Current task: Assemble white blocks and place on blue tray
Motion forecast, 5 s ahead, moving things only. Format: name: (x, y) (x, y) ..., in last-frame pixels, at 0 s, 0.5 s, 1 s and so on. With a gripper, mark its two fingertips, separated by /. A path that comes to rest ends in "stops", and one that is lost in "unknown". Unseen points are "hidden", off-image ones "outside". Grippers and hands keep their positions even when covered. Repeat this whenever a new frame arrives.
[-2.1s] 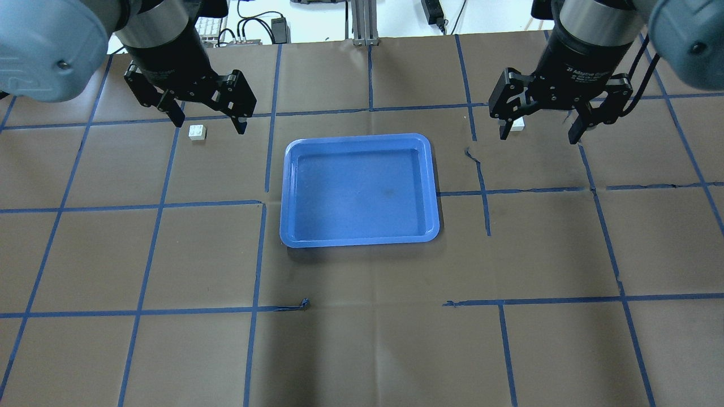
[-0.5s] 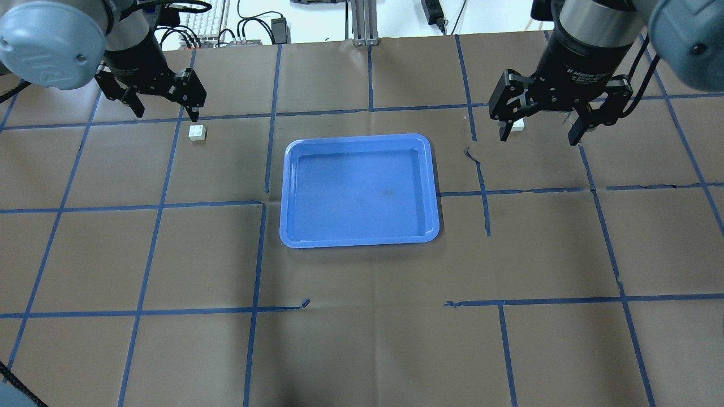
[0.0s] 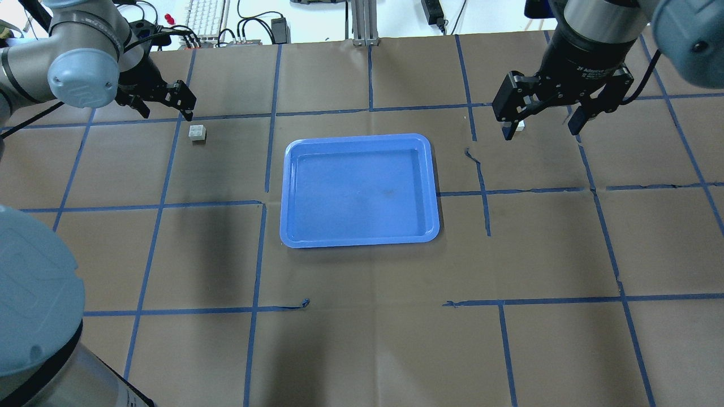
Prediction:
white block: (197, 132) (197, 132) (197, 132) (197, 132) (194, 131) (210, 126) (271, 143) (331, 181) (343, 193) hidden hidden
robot's left gripper: (149, 114)/(189, 116) (167, 124)/(202, 126) (174, 128)/(208, 131) (181, 131)/(208, 133) (190, 132)/(203, 133) (202, 129)/(215, 131) (280, 137)/(293, 142) (330, 175)/(337, 186) (343, 189)/(344, 202) (349, 189)/(350, 202) (348, 172)/(352, 205)
robot's right gripper: (508, 135)/(569, 131) (525, 137)/(571, 115) (532, 129)/(547, 89) (564, 97)/(552, 57) (562, 96)/(550, 60) (539, 114)/(530, 82) (531, 127)/(523, 96) (528, 135)/(520, 105) (526, 134)/(519, 107) (522, 129)/(518, 112) (520, 129)/(517, 114)

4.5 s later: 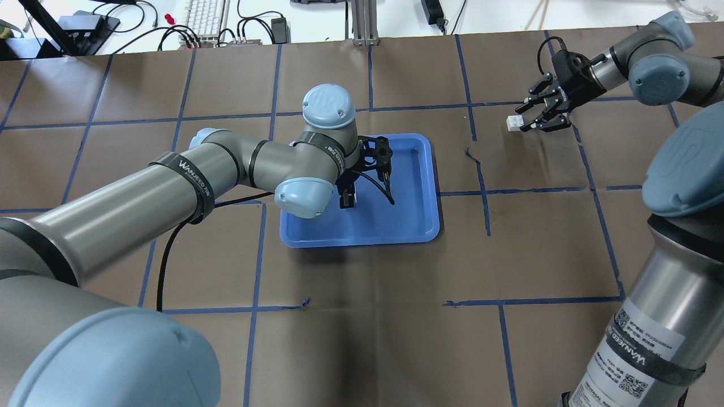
white block: (515, 123) (516, 118) (518, 112) (497, 121) (461, 142) (419, 161) (376, 178) (373, 183) (369, 189) (365, 193) (362, 195)
robot's left gripper: (349, 189)/(350, 202) (348, 173)/(352, 206) (311, 151)/(325, 186) (235, 128)/(271, 155) (171, 123)/(225, 132) (163, 129)/(220, 130) stops
robot's right gripper: (522, 129)/(518, 112) (520, 129)/(517, 114) (521, 123)/(518, 112) (520, 108)/(517, 95) (482, 140)/(478, 126) (414, 170)/(414, 157) (377, 185)/(379, 171) (372, 190)/(374, 176) (371, 195)/(373, 182) (367, 199)/(369, 186) (364, 202)/(365, 188)

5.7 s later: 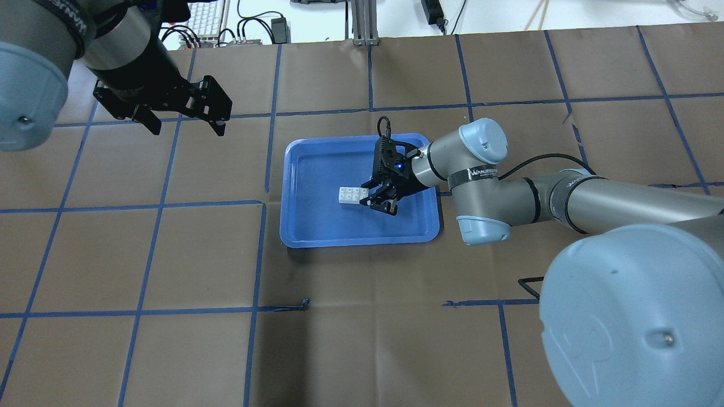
robot's right gripper: (363, 202)/(365, 188) (363, 202)/(365, 188) (363, 202)/(365, 188) (363, 201)/(365, 188) (363, 201)/(365, 188) (363, 202)/(365, 189) (363, 203)/(365, 188) (363, 206)/(366, 183) (364, 204)/(370, 172) (371, 191)/(385, 160) (388, 182)/(414, 158)

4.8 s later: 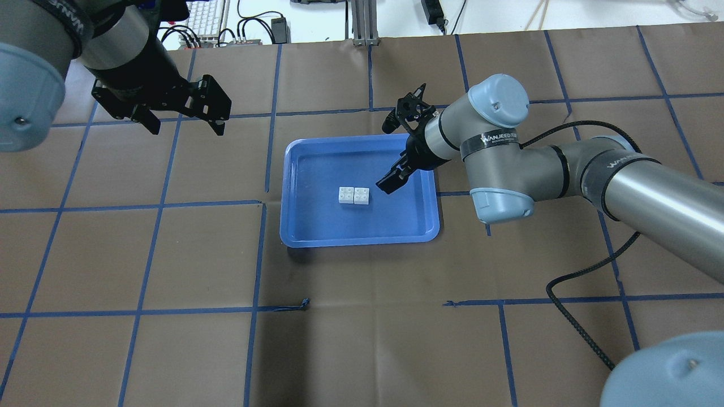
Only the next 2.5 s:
robot's right gripper: (381, 185)/(404, 159) (399, 179)/(432, 162) (419, 172)/(461, 163) (448, 147)/(498, 139) (479, 144)/(536, 138) (502, 149)/(565, 146)

